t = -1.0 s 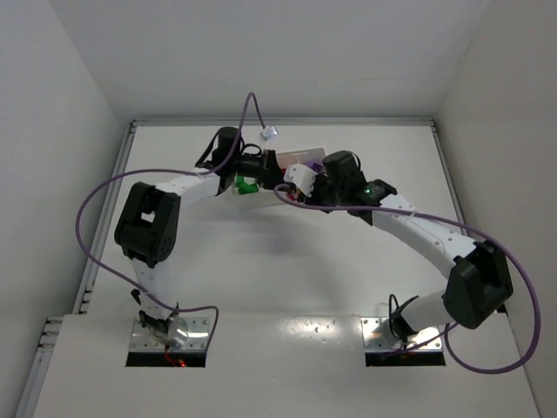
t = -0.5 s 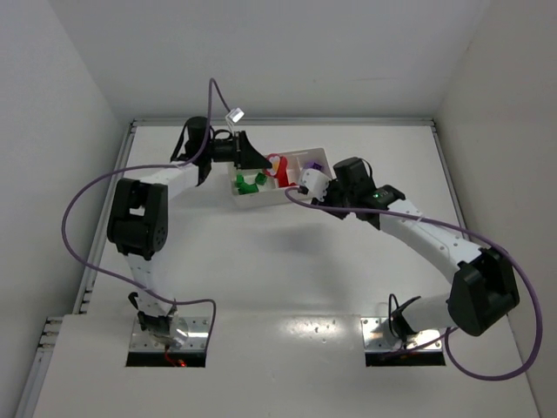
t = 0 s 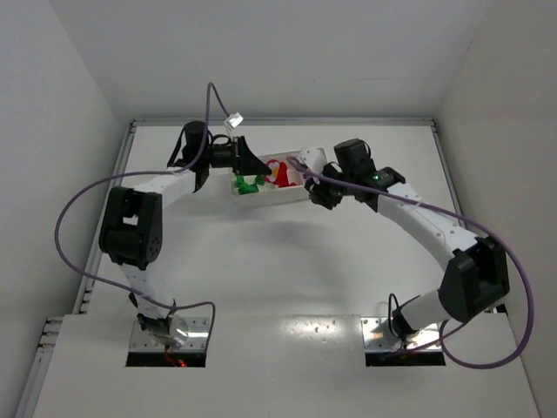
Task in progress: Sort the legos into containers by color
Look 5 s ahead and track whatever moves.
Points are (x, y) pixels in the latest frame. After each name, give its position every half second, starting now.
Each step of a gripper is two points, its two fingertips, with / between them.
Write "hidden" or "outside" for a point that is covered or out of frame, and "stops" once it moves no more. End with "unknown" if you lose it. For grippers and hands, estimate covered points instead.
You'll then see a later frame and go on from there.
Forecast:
red rounded lego with flower print: (273, 171) (210, 142) (206, 151) (212, 155) (224, 165) (238, 174) (248, 180) (248, 178) (244, 153) (278, 155) (284, 171)
small red lego brick: (282, 173) (220, 142) (216, 151) (222, 156) (233, 168) (246, 178) (256, 185) (259, 188) (285, 198) (315, 197) (320, 194)
robot's left gripper: (269, 169)/(271, 170) (207, 141)/(211, 142) (200, 150)/(205, 150) (207, 154)/(209, 154) (220, 164)/(221, 165) (234, 172)/(234, 174) (248, 178)/(247, 181) (246, 177)/(246, 179) (242, 151)/(245, 153) (276, 153)/(282, 154) (275, 163)/(287, 165)
robot's right gripper: (313, 199)/(318, 190) (267, 180)/(271, 174) (245, 174)/(250, 168) (246, 185)/(253, 175) (259, 184)/(257, 178) (257, 183)/(255, 180) (256, 182)/(254, 179) (256, 182)/(255, 180) (283, 195)/(283, 190) (312, 193)/(316, 186) (318, 189)/(324, 182)

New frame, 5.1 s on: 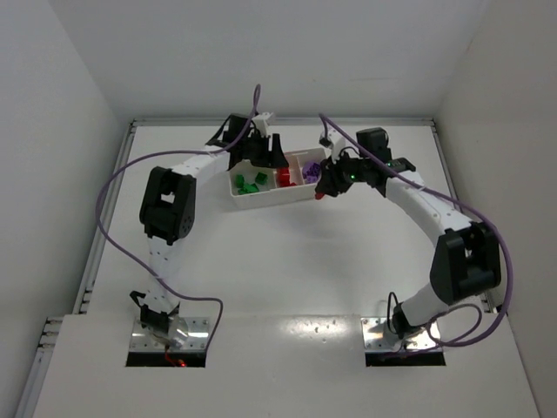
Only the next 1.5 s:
small red lego brick: (320, 193) (301, 157) (287, 172) (284, 177)
robot's left gripper: (275, 163)/(289, 165) (253, 116)/(271, 124) (202, 144)/(221, 143) (200, 146)/(220, 145)
robot's right gripper: (317, 188)/(322, 182) (298, 150)/(304, 145) (282, 171)/(288, 167) (279, 173)/(291, 162)

